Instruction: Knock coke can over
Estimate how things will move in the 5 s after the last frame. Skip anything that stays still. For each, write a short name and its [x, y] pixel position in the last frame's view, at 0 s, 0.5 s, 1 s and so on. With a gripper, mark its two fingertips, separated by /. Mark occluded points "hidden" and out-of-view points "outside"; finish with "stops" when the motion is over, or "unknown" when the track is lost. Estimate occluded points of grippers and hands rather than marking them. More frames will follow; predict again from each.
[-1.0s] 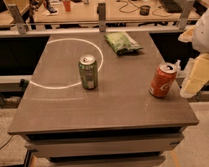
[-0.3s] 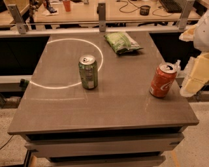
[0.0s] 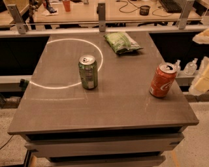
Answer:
red coke can: [163, 80] [163, 80] [163, 80] [163, 80] [163, 80] [163, 80] [163, 80] [163, 80] [163, 80] [163, 80] [165, 74]
robot gripper: [193, 92]/[194, 39] [198, 97]/[204, 50] [195, 102]/[203, 59] [191, 106]/[199, 65] [187, 106]/[194, 66] [181, 105]/[187, 65] [174, 103]/[177, 63] [166, 100]/[170, 64] [159, 98]/[164, 65] [153, 89]/[155, 71] [154, 82]/[156, 67]

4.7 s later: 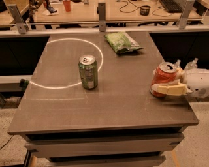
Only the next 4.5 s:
red coke can: [163, 80] [166, 71] [166, 64] [163, 59] [160, 60] [158, 66] [156, 70] [154, 75] [152, 78] [151, 81]
robot gripper: [153, 87]/[154, 72] [155, 80]/[157, 65] [157, 75]/[157, 60] [158, 72]/[157, 56] [159, 74]/[155, 57] [159, 79]/[152, 60] [158, 84]/[150, 64] [157, 88]/[148, 68] [155, 91]/[146, 71] [153, 93]/[144, 73]

